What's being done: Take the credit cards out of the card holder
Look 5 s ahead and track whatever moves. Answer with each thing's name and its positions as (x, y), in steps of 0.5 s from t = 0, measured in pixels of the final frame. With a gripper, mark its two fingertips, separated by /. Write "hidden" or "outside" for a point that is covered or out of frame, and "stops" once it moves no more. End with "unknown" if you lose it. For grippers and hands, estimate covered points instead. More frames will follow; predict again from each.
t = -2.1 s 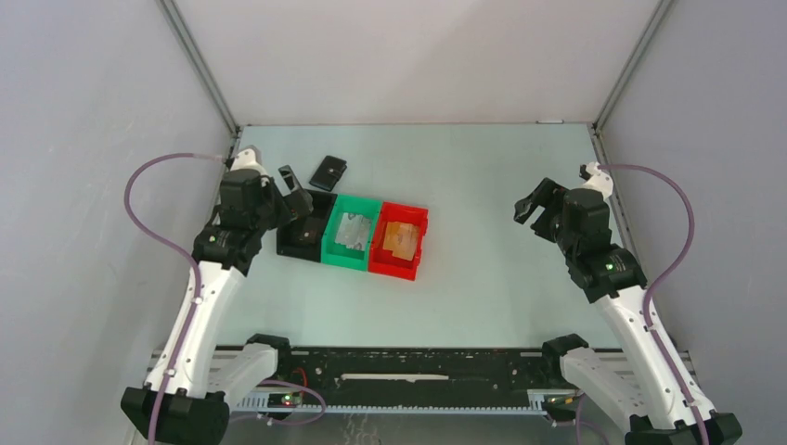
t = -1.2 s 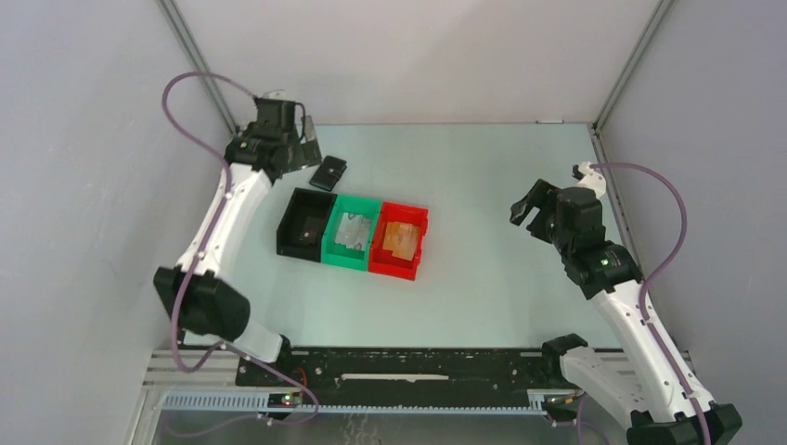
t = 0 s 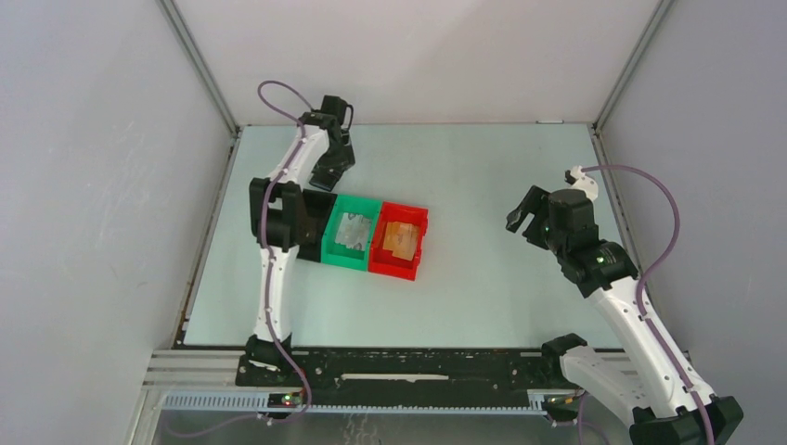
black card holder: (328, 172) (330, 175) (329, 175) (336, 174) (407, 166) (468, 209) (461, 236) (462, 238) stops
robot's left gripper: (319, 173)/(344, 169) (316, 182)/(341, 183) (328, 180)/(333, 180) (338, 176)/(338, 176) (404, 167)/(404, 167) (465, 211)/(465, 211) (464, 245)/(479, 252) (412, 204)/(428, 203) (399, 211)/(415, 210) stops
robot's right gripper: (511, 216)/(540, 229) (510, 217)/(539, 230) (509, 217)/(537, 230) (508, 217)/(536, 230) (513, 217)/(540, 231) (528, 222)/(555, 239) (542, 238)/(567, 258) (481, 240)/(505, 250) (456, 228)/(474, 235) (471, 235)/(474, 236) (486, 243)/(486, 243)

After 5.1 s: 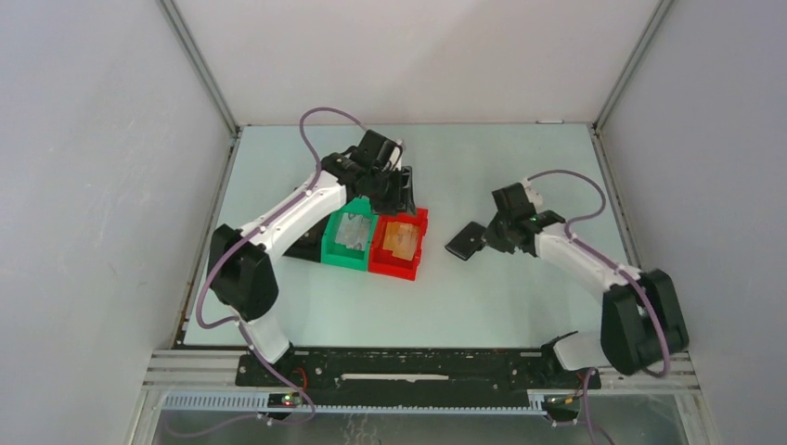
black card holder: (467, 241) (489, 259) (486, 259) (496, 267) (503, 272) (504, 272) (504, 272) (496, 271) (481, 266) stops
robot's left gripper: (399, 215)/(416, 214) (449, 227)/(467, 232) (450, 230)/(467, 235) (458, 242)/(475, 246) (457, 245)/(473, 249) (459, 252)/(475, 256) (465, 258)/(480, 261) (476, 262)/(489, 265) (485, 263)/(498, 265) (498, 271)/(511, 273) (461, 235)/(471, 234)
robot's right gripper: (487, 242)/(487, 242) (506, 258)/(506, 258) (508, 253)/(508, 253) (539, 284)/(539, 284) (544, 299)/(546, 303) (537, 262)/(547, 277) (517, 264)/(523, 271) (513, 267)/(516, 270) (501, 258)/(505, 261) (530, 247)/(533, 252) (509, 250)/(512, 253)

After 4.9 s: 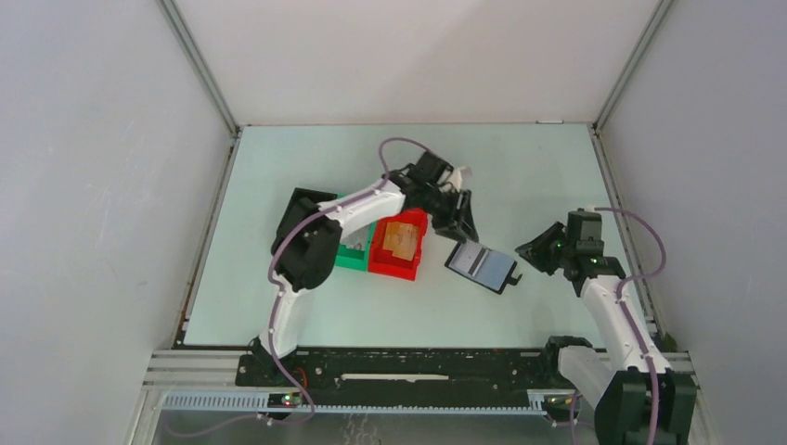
white card with black stripe: (467, 258) (467, 257) (468, 257) (468, 257) (471, 257) (477, 260) (484, 266) stops
robot's left gripper: (468, 243)/(478, 242) (452, 251)/(464, 251) (452, 253)/(463, 255) (453, 254)/(461, 255) (455, 254)/(455, 254) (458, 256)/(458, 256) (458, 257)/(458, 257) (446, 248)/(454, 250) (458, 254)/(477, 263) (472, 267)/(489, 281) (461, 252)/(478, 258)
robot's right gripper: (517, 249)/(520, 253) (487, 254)/(490, 257) (485, 260)/(487, 263) (482, 259)/(484, 261) (482, 259)/(482, 259) (493, 264)/(493, 264) (502, 271)/(502, 271) (509, 272)/(509, 272) (504, 269)/(504, 269) stops

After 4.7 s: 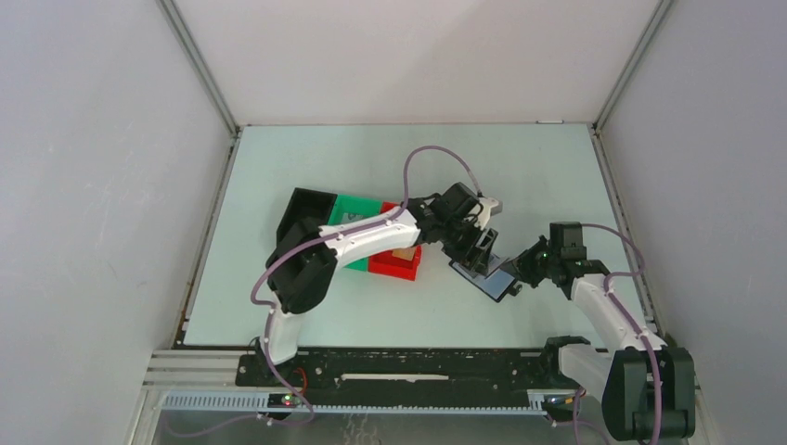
white card with black stripe: (492, 267) (489, 267) (487, 267) (491, 263) (483, 253) (470, 242) (461, 239) (379, 224) (352, 224) (352, 230) (353, 232)
robot's left gripper: (469, 261)/(486, 272) (457, 252)/(474, 257) (458, 257)/(474, 262) (456, 249)/(473, 253) (456, 239)/(470, 240) (466, 244)/(472, 242) (469, 237)/(469, 237) (396, 206)/(396, 206) (339, 212)/(339, 212) (343, 222)/(343, 222) (344, 210)/(356, 212)
robot's right gripper: (502, 267)/(502, 267) (498, 268)/(498, 268) (494, 264)/(494, 264) (500, 260)/(500, 260) (487, 242)/(487, 242) (475, 236)/(475, 236) (473, 234)/(476, 237) (497, 229)/(513, 240) (501, 236)/(517, 249) (502, 236)/(518, 249) (496, 238)/(513, 251)

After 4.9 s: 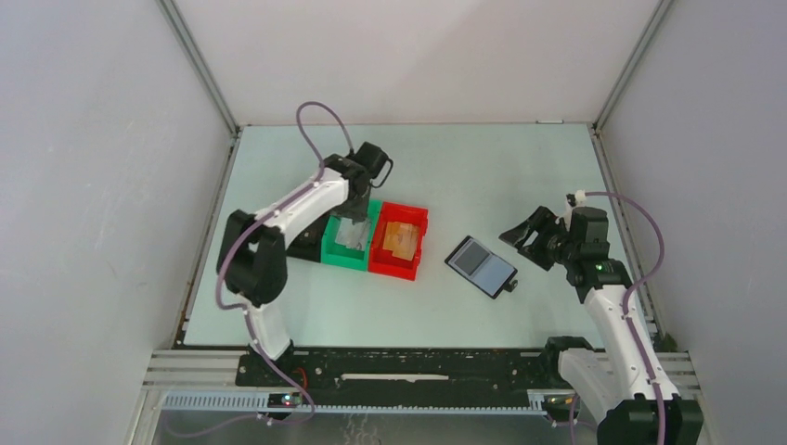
black credit card: (470, 258) (470, 258) (470, 258) (471, 258) (473, 258) (476, 253) (482, 262) (489, 270) stops
robot's left gripper: (341, 217)/(352, 220) (423, 223)/(437, 226) (462, 237)/(477, 240) (461, 254)/(475, 257) (468, 257)/(480, 260) (484, 262)/(495, 263) (477, 255)/(487, 254) (475, 258)/(486, 256) (471, 266)/(482, 265) stops
robot's right gripper: (501, 236)/(518, 249) (492, 253)/(499, 261) (497, 265)/(500, 267) (505, 269)/(508, 272) (504, 269)/(507, 272) (511, 270)/(514, 274) (518, 261)/(522, 266) (503, 269)/(508, 275) (500, 267)/(504, 273) (503, 265)/(507, 270) (495, 270)/(499, 275)

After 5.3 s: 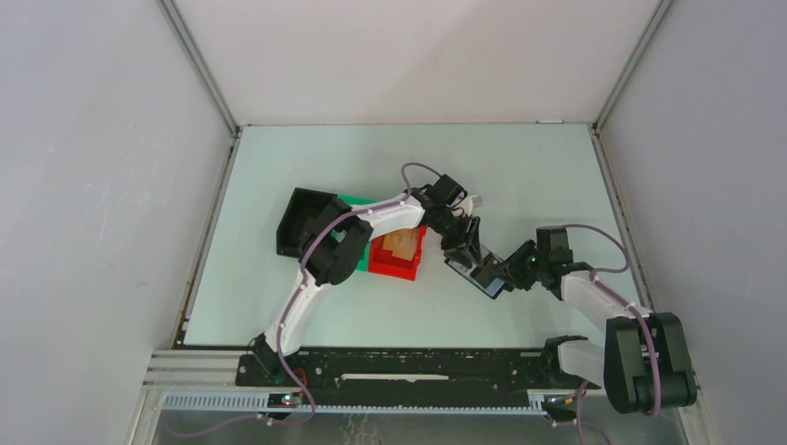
black credit card: (487, 268) (485, 265) (480, 258) (460, 239) (357, 199) (304, 223) (307, 226) (307, 230) (307, 230) hidden hidden
robot's left gripper: (473, 267)/(482, 266) (477, 268)/(477, 268) (473, 260)/(473, 260) (455, 239)/(455, 239) (354, 200)/(354, 200) (304, 216)/(304, 216) (311, 218)/(311, 218) (308, 222)/(312, 223) (323, 191)/(329, 191) (440, 229)/(444, 230) (467, 239)/(470, 240)
robot's right gripper: (494, 269)/(498, 274) (490, 266)/(494, 271) (491, 266)/(495, 271) (493, 268)/(498, 274) (497, 251)/(506, 260) (491, 247)/(501, 256) (491, 248)/(501, 257) (492, 249)/(502, 258) (490, 251)/(499, 259) (487, 254)/(491, 258) (479, 255)/(480, 256)

